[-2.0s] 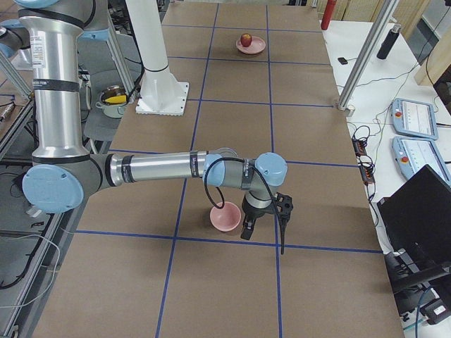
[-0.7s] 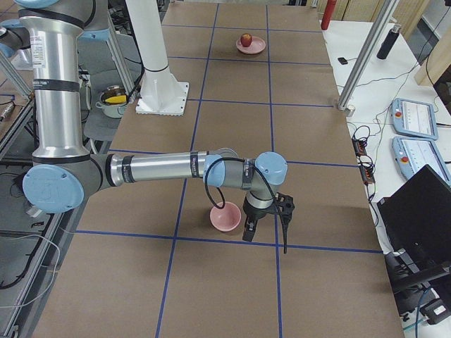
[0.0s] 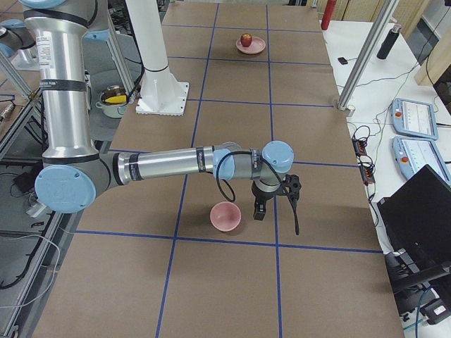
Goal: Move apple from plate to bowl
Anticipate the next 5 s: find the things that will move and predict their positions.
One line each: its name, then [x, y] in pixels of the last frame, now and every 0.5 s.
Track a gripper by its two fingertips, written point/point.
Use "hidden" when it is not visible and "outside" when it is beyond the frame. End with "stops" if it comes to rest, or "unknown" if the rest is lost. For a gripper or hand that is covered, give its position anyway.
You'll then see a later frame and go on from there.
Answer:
pink bowl: [225, 216] [225, 216] [225, 216] [226, 215] [226, 214] [227, 212] [236, 193] [252, 160] [264, 131] [269, 114] [270, 106]
robot's left gripper: outside outside outside outside outside outside outside [263, 8]/[263, 14] [252, 19]/[254, 25] [248, 26]/[249, 33] [247, 30]/[248, 37]
robot's right gripper: [257, 192]/[256, 215] [240, 201]/[239, 224] [228, 211]/[227, 234] [222, 218]/[222, 241] [220, 220]/[220, 240] [221, 227]/[221, 230] [234, 205]/[234, 206] [250, 169]/[250, 170] [262, 139]/[262, 140] [265, 122]/[265, 122] [265, 113]/[265, 114]

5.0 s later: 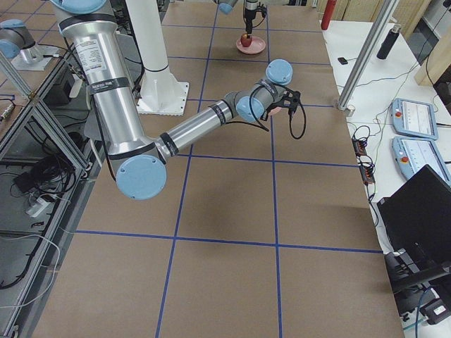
red apple: [246, 40] [246, 41] [246, 41] [246, 41] [251, 40] [255, 39] [256, 39] [256, 39] [258, 50] [261, 62] [262, 71]
pink bowl: [270, 106] [267, 100] [264, 95] [262, 90] [262, 89] [262, 89] [262, 92] [261, 97] stops
robot's left gripper: [247, 30]/[248, 37] [248, 33]/[249, 40] [247, 37]/[248, 43] [248, 38]/[249, 44] [253, 37]/[255, 43] [256, 35]/[258, 42] [257, 35]/[259, 42] [258, 36]/[260, 42] [258, 39]/[261, 45] [258, 58]/[262, 64] [263, 76]/[267, 82]
robot's right gripper: [265, 113]/[265, 114] [264, 107]/[264, 108] [261, 105]/[261, 106] [257, 97]/[257, 98] [255, 96]/[255, 96] [259, 96]/[259, 97] [259, 100]/[259, 101] [258, 103]/[258, 104] [261, 98]/[260, 106] [273, 90]/[270, 104] [281, 102]/[278, 116]

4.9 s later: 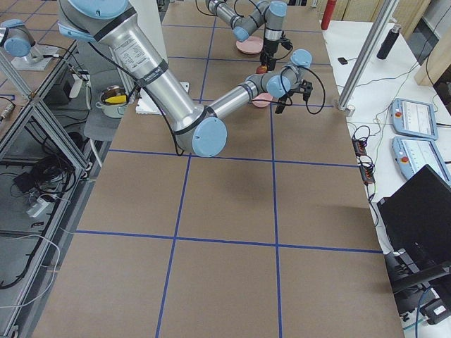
red apple: [262, 71] hidden hidden hidden hidden [261, 96] stops
robot's left gripper: [263, 71]/[267, 77] [261, 87]/[265, 93] [259, 91]/[262, 97] [259, 89]/[264, 97] [268, 70]/[273, 76] [269, 34]/[271, 40] [270, 6]/[270, 12] outside outside stops
robot's right gripper: [280, 98]/[277, 112] [283, 110]/[282, 125] [286, 114]/[284, 129] [286, 118]/[286, 134] [287, 130]/[289, 146] [288, 152]/[290, 167] [291, 168]/[294, 186] [280, 196]/[283, 217] [264, 211]/[263, 235] [260, 214]/[259, 239] [259, 216]/[257, 240]

